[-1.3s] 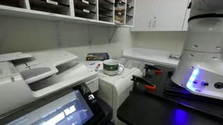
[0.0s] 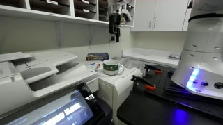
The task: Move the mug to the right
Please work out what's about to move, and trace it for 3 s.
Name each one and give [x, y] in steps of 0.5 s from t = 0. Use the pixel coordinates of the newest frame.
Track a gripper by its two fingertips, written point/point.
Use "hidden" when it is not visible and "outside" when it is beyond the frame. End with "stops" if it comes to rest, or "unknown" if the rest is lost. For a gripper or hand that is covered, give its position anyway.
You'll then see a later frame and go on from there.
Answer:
green and white mug: [112, 67] [112, 67] [112, 67] [111, 66] [110, 64] [109, 63] [110, 62]
gripper: [117, 42]/[113, 41] [123, 53]/[121, 55] [117, 58]/[113, 61] [116, 63]/[114, 65] [114, 64]/[114, 64] [114, 59]/[113, 59] [115, 60]/[115, 60]

